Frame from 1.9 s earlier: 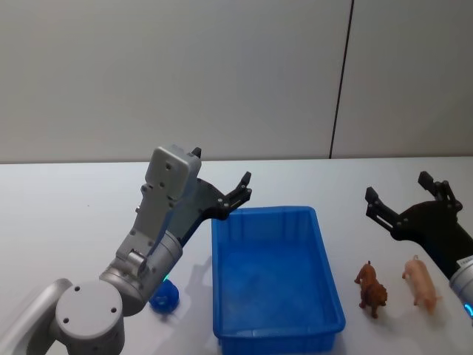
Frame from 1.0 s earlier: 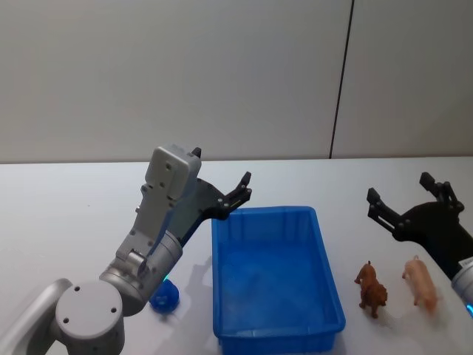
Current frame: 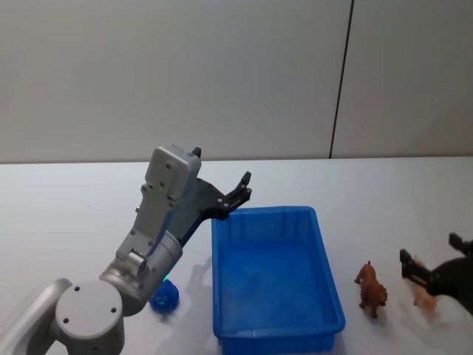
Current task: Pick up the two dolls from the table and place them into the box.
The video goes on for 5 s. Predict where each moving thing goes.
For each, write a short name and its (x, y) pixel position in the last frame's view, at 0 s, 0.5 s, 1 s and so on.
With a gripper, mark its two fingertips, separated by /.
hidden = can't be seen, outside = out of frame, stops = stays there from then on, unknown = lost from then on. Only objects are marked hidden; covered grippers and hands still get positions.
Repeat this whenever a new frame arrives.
pink toy pig: (421, 283) (421, 283) (421, 283) (421, 283) (419, 269) (399, 231) (352, 210) (284, 259) (279, 274) stops
robot's right gripper: (403, 256)/(449, 240) (401, 282)/(445, 266) (395, 296)/(436, 281) (404, 298)/(428, 289) (409, 282)/(425, 276) (388, 245)/(404, 237) (342, 227)/(356, 216) (286, 243)/(303, 227) (273, 249)/(305, 219) (310, 245)/(348, 217) (345, 264)/(385, 241)

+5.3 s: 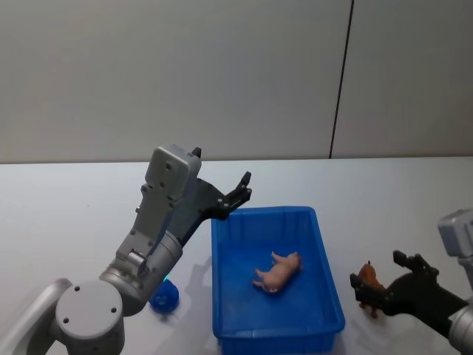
pink toy pig: (279, 274) (279, 274) (279, 274) (279, 274) (279, 274) (279, 274) (271, 264) (266, 258) stops
brown toy lion: (371, 288) (371, 288) (371, 288) (371, 270) (369, 240) (336, 214) (291, 270) (271, 311) stops
robot's left gripper: (198, 149)/(246, 173) (198, 149)/(246, 173) (198, 149)/(246, 173) (198, 149)/(246, 173) (198, 149)/(246, 173) (198, 149)/(246, 173) (198, 149)/(246, 173) (198, 149)/(246, 173) (198, 149)/(246, 173) (183, 163)/(230, 187) (149, 209)/(197, 230)
robot's right gripper: (354, 281)/(394, 259) (360, 300)/(400, 277) (362, 303)/(394, 285) (369, 295)/(386, 286) (368, 258)/(385, 248) (337, 222)/(354, 210) (292, 240)/(315, 219) (293, 250)/(328, 218) (337, 247)/(375, 221) (356, 247)/(395, 222) (362, 247)/(401, 223)

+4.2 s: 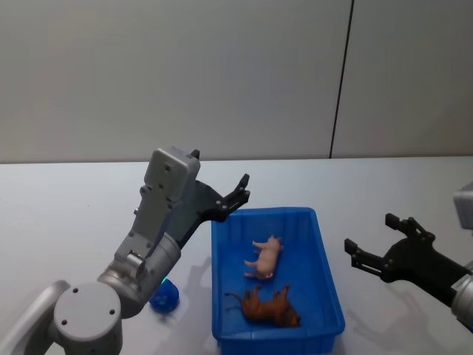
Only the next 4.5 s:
round blue toy: (164, 297) (164, 297) (164, 297) (164, 297) (164, 297) (164, 296) (164, 295) (171, 257) (209, 212) (237, 285)
robot's left gripper: (197, 152)/(244, 176) (168, 181)/(216, 203) (143, 224)/(190, 244) (139, 251)/(184, 269) (139, 270)/(182, 287) (145, 285)/(179, 299) (152, 289)/(174, 298) (161, 252)/(179, 260) (198, 208)/(213, 217) (225, 187)/(260, 209)
robot's right gripper: (348, 247)/(386, 222) (359, 247)/(398, 223) (363, 247)/(402, 223) stops

